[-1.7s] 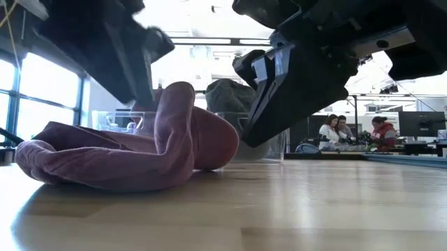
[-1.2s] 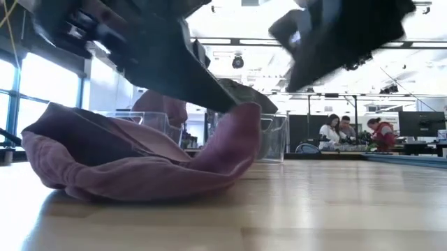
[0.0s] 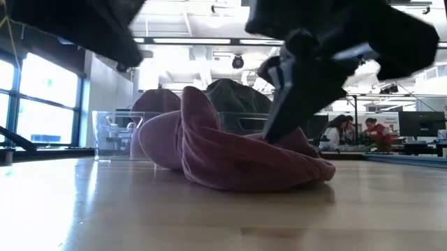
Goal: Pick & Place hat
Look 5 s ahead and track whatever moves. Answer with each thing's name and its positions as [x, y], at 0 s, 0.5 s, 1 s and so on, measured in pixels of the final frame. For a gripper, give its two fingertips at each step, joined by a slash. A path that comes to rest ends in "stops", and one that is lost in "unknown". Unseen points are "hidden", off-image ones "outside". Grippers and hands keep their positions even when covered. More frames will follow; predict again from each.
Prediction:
maroon baseball cap: [233, 151] [233, 151] [234, 153] [234, 155] [226, 157] [207, 158] [214, 156] [198, 155] [154, 151] [137, 149] [143, 149]
robot's left gripper: [137, 62]/[137, 62] [221, 77]/[178, 101] [188, 137]/[157, 151] [197, 76]/[177, 83] [189, 168]/[148, 187] [147, 155]/[122, 168] [119, 158]/[117, 159] [119, 122]/[118, 122] [54, 137]/[33, 143] [83, 119]/[32, 127] [110, 178]/[76, 200]
robot's right gripper: [267, 136]/[266, 136] [284, 141]/[284, 141] [271, 135]/[271, 135] [274, 148]/[273, 148] [289, 148]/[289, 148] [218, 132]/[218, 132] [271, 171]/[271, 171] [254, 132]/[253, 131] [291, 103]/[286, 100] stops

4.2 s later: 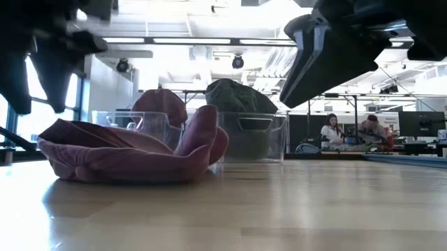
maroon baseball cap: [134, 149] [139, 149] [145, 149] [148, 149] [149, 149] [149, 149] [131, 128] [83, 78] [36, 28] [141, 45] [148, 64]
robot's left gripper: [55, 114]/[22, 117] [102, 159]/[61, 178] [111, 164]/[83, 183] [102, 155]/[65, 171] [132, 155]/[104, 168] [122, 147]/[93, 167] [110, 163]/[90, 180] [118, 136]/[117, 137] outside outside [145, 17]/[145, 17]

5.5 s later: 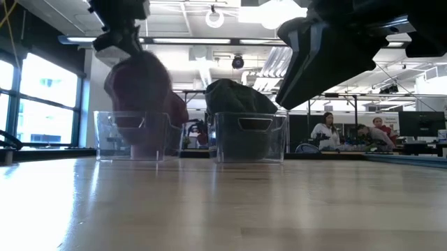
maroon baseball cap: [138, 98] [146, 118] [144, 127] stops
robot's left gripper: [144, 58]/[144, 58] [155, 79]/[155, 79] [152, 90]/[150, 98] [157, 72]/[156, 73] [141, 124]/[140, 125] [148, 130]/[148, 130] [149, 97]/[149, 98] [152, 61]/[152, 61] [144, 76]/[144, 76] [146, 74]/[146, 74] [111, 43]/[111, 43]
robot's right gripper: [287, 105]/[282, 102] [286, 104]/[281, 102] [286, 104]/[282, 102] [286, 105]/[282, 102] [285, 104]/[280, 102] [285, 104]/[280, 102] [283, 100]/[278, 99] [281, 81]/[281, 82] [333, 41]/[333, 41] [342, 55]/[342, 56] [338, 63]/[338, 63]

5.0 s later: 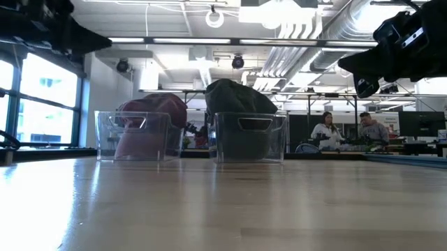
robot's left gripper: [111, 43]/[111, 43] [120, 56]/[120, 56] [116, 66]/[116, 66] [115, 67]/[115, 67] [116, 70]/[116, 70] [116, 69]/[116, 69] [116, 69]/[116, 69] [116, 69]/[116, 69] [115, 64]/[115, 64] [111, 62]/[111, 62] [111, 62]/[111, 62]
robot's right gripper: [338, 63]/[338, 63] [338, 63]/[338, 63] [333, 81]/[333, 81] [343, 60]/[343, 60] [350, 58]/[350, 58] [344, 70]/[344, 70] stops

